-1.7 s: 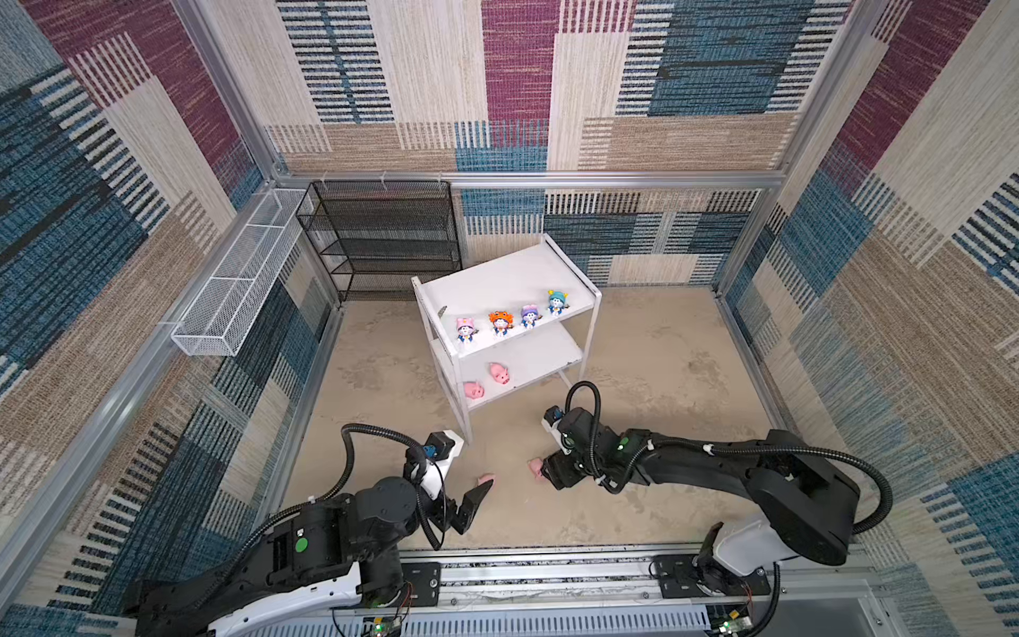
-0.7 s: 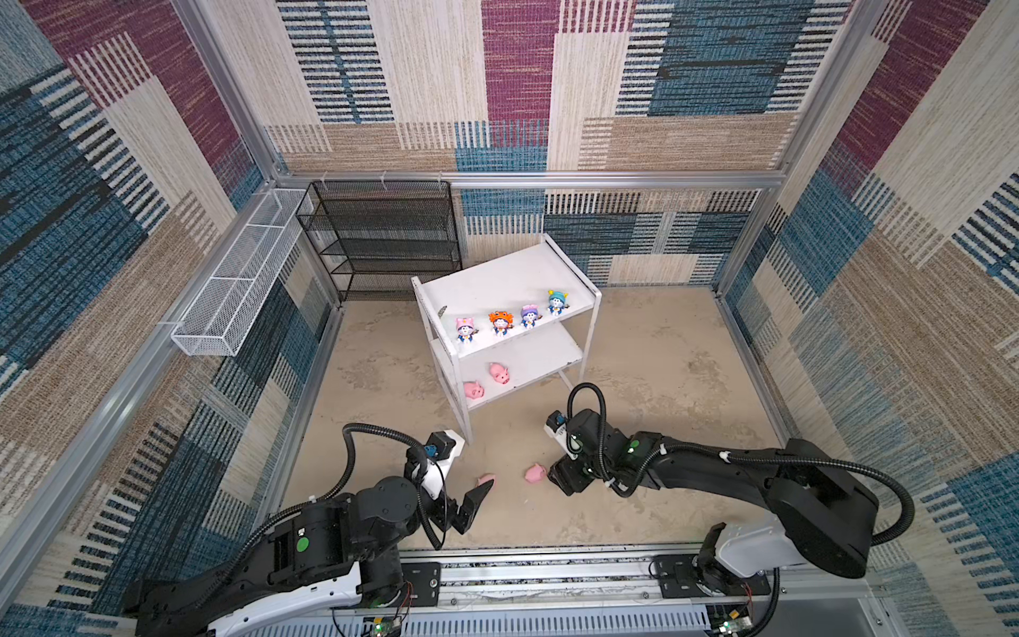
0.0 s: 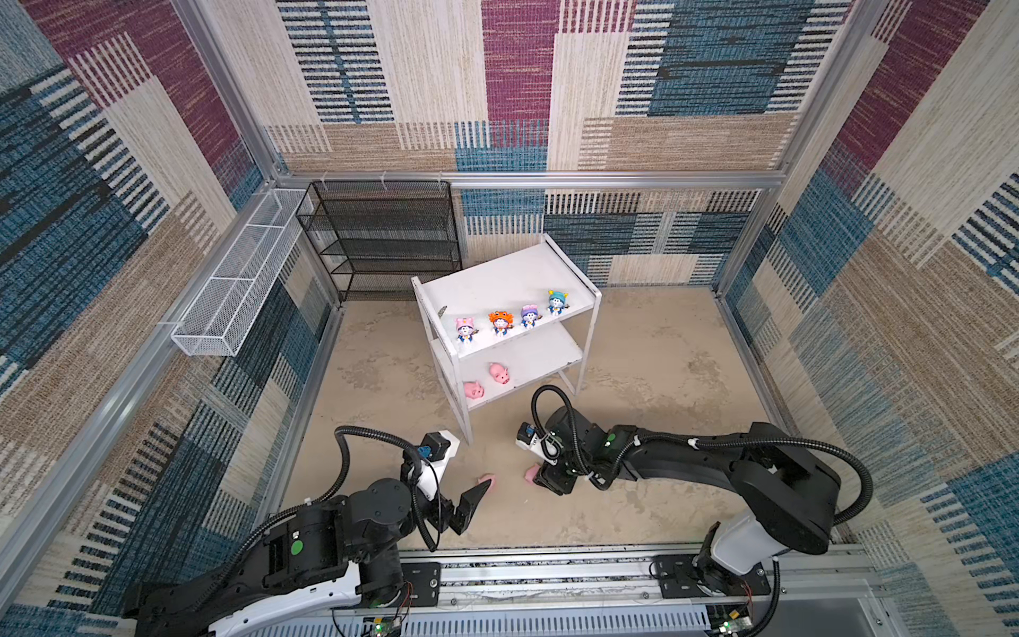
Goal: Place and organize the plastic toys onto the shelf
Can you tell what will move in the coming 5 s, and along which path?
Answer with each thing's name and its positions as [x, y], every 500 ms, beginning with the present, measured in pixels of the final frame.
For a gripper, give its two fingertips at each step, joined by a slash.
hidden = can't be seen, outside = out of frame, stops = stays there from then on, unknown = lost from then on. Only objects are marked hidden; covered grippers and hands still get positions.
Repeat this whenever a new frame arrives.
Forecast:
pink toy pig: [535, 473] [530, 482] [526, 486] [525, 486] [530, 471] [539, 438] [543, 383] [537, 364] [533, 364] stops
robot's right gripper: [535, 482]/[545, 461] [529, 499]/[535, 478] [531, 494]/[537, 477] [527, 493]/[532, 474] [528, 490]/[530, 479] [539, 444]/[546, 437] [545, 379]/[555, 375] [533, 364]/[543, 362] [534, 366]/[545, 366] [531, 367]/[543, 368] [536, 364]/[556, 366]

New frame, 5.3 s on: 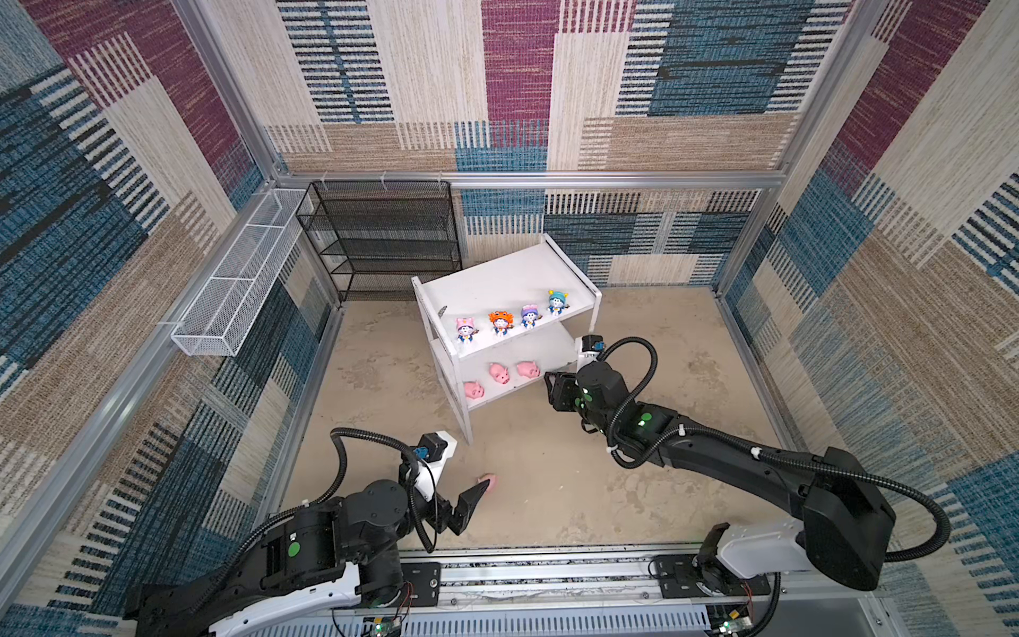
pink toy pig: [486, 483] [486, 483] [486, 483] [486, 483] [486, 483] [486, 483] hidden [509, 463] stops
robot's right gripper: [546, 375]/[565, 376] [539, 373]/[558, 373] [529, 378]/[547, 377] [531, 375]/[547, 373] [508, 483]/[521, 465] [475, 497]/[498, 474] [492, 485]/[521, 464] [537, 478]/[566, 460] [507, 479]/[530, 461] [509, 470]/[522, 461] [517, 463]/[526, 456]

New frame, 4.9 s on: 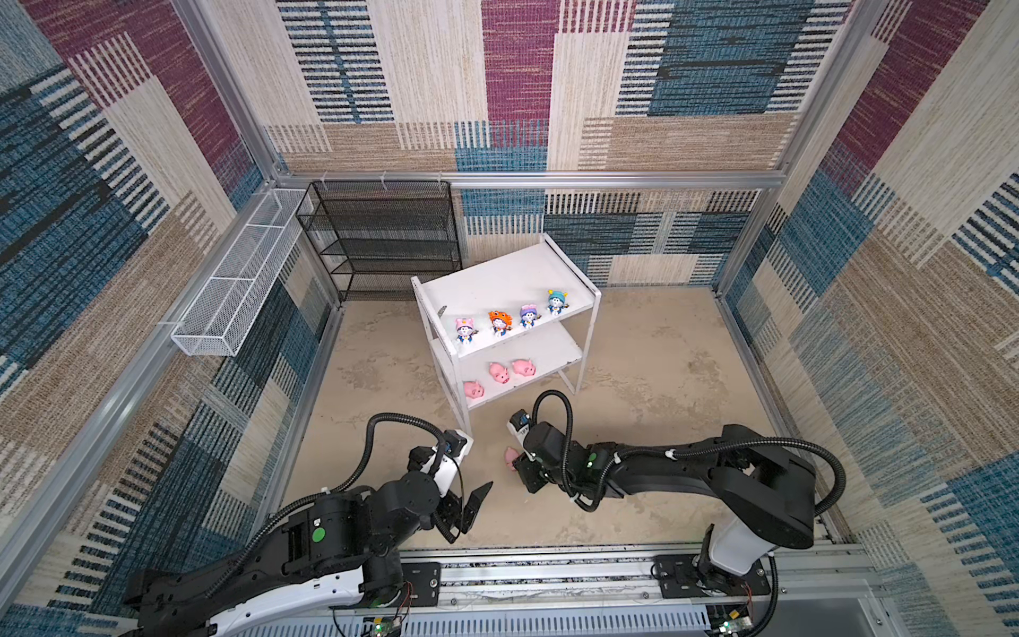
pink toy pig: [513, 459] [513, 459] [516, 457] [538, 433] [556, 389] [563, 361] [554, 355] stops
robot's left gripper: [450, 452]/[491, 484] [450, 453]/[490, 485] [449, 454]/[489, 486] [453, 453]/[493, 485] [458, 451]/[498, 483] [459, 450]/[499, 483] [459, 450]/[498, 483] [457, 451]/[497, 484] [456, 451]/[495, 484] [455, 451]/[495, 483] [408, 440]/[457, 452]
robot's right gripper: [514, 464]/[523, 457] [510, 467]/[527, 454] [511, 461]/[519, 454] [534, 438]/[542, 432] [562, 379]/[570, 374] [558, 364]/[567, 359] [551, 359]/[559, 354] [547, 359]/[556, 354] [544, 357]/[555, 350] [549, 355]/[567, 344] [579, 396]/[618, 382]

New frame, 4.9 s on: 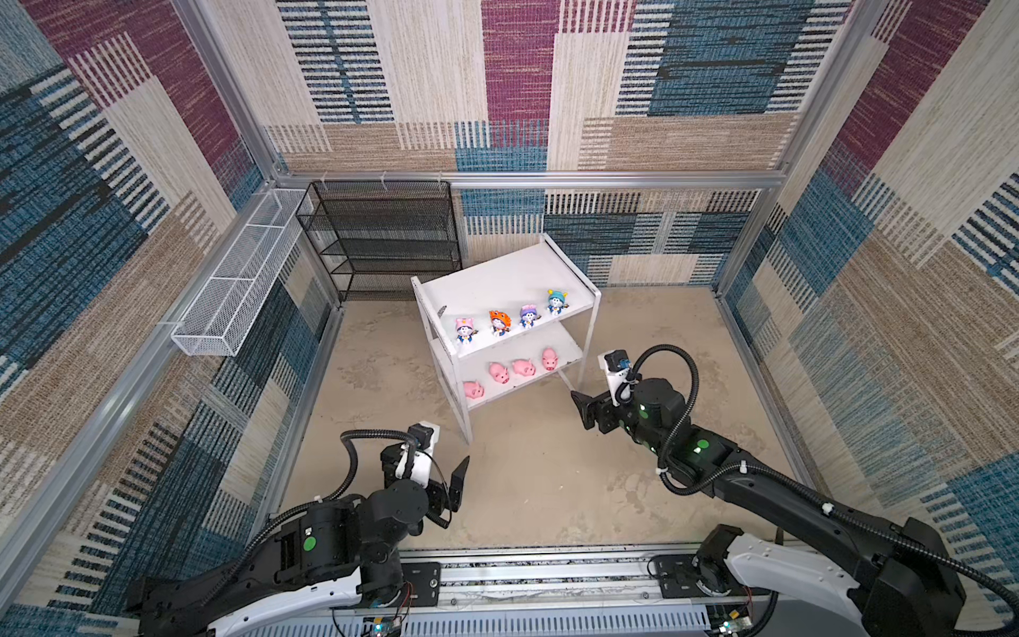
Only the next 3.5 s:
robot's left gripper: [420, 440]/[468, 459] [376, 429]/[430, 427] [363, 403]/[413, 393] [367, 394]/[411, 388] [379, 391]/[421, 386] stops
robot's right gripper: [573, 392]/[608, 376] [623, 381]/[664, 383] [636, 374]/[676, 375] [636, 371]/[675, 366] [651, 372]/[692, 372] stops

